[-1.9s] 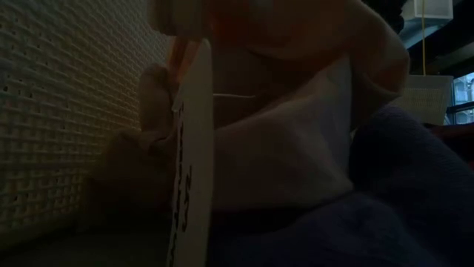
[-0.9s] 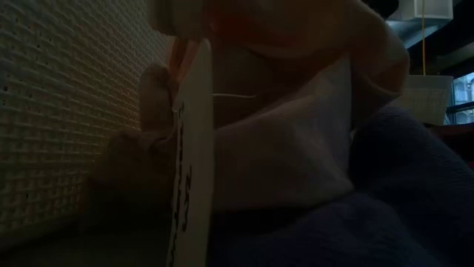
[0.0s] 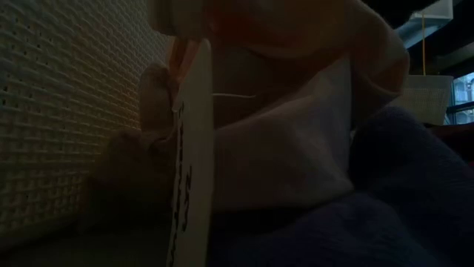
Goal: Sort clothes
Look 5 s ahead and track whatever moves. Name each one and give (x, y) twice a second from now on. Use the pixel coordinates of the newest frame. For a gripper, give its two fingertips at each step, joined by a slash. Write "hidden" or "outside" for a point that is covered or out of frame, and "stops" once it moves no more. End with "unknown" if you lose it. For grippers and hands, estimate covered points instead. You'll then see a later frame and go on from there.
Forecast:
peach garment with tag: (248, 111) (248, 112) (232, 141) (220, 154) (230, 80) (226, 16) hidden hidden hidden hidden hidden
purple sock: (370, 208) (370, 208) (341, 208) (314, 206) (312, 206) (307, 208) stops
black robot gripper: outside (296, 82)/(355, 89) (287, 128)/(330, 132) (281, 135)/(305, 135) (285, 19)/(307, 19) outside outside outside outside outside (262, 134)/(293, 122)

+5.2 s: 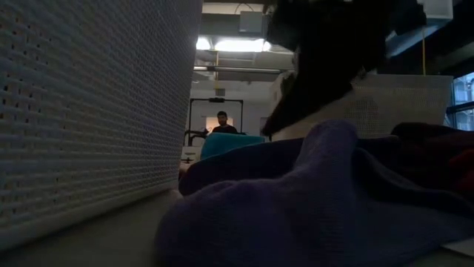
salmon and white sock: hidden hidden hidden (268, 139) (244, 72) (224, 19) hidden hidden hidden hidden hidden
black robot gripper: (262, 134)/(293, 122) (278, 174)/(318, 177) (290, 177)/(302, 177) (267, 119)/(277, 119) outside outside outside outside outside outside (273, 53)/(289, 43)

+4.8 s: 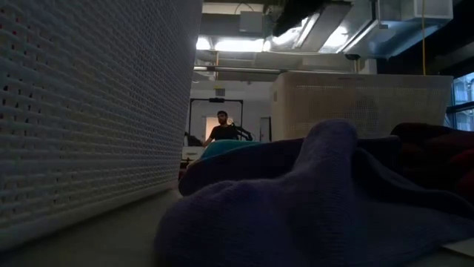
light peach sock: hidden hidden hidden hidden hidden (241, 123) (228, 88) (210, 33) hidden hidden hidden
black robot gripper: (273, 35)/(289, 24) (272, 80)/(289, 73) (271, 124)/(289, 122) (270, 169)/(289, 171) (263, 144)/(277, 146) (256, 120)/(266, 121) (245, 60)/(253, 61) outside outside outside outside

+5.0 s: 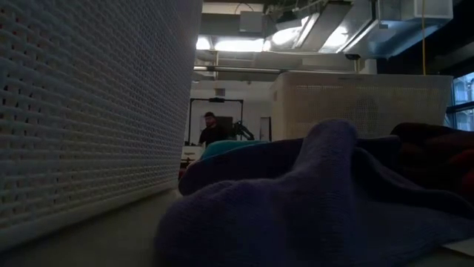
black robot gripper: outside outside (347, 141)/(360, 138) (344, 160)/(364, 160) (345, 174)/(362, 175) outside outside outside outside outside outside

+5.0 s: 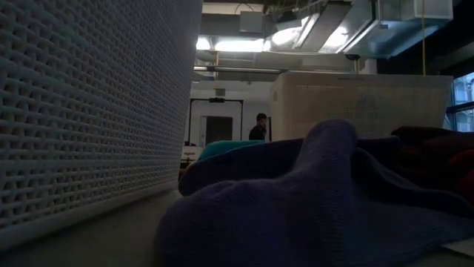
dark maroon garment: (437, 154) (437, 154) (437, 154) (437, 154) (437, 154) (437, 154) (437, 158) (435, 162) (423, 149) (395, 112) (344, 59)
purple sock: (307, 208) (307, 208) (307, 208) (307, 208) (307, 208) (307, 208) (307, 208) (307, 208) (304, 208) (295, 209) (287, 211)
black robot gripper: outside outside outside outside outside (401, 108)/(430, 101) (415, 159)/(449, 160) (419, 174)/(444, 175) (406, 148)/(421, 148) (366, 74)/(380, 74) outside

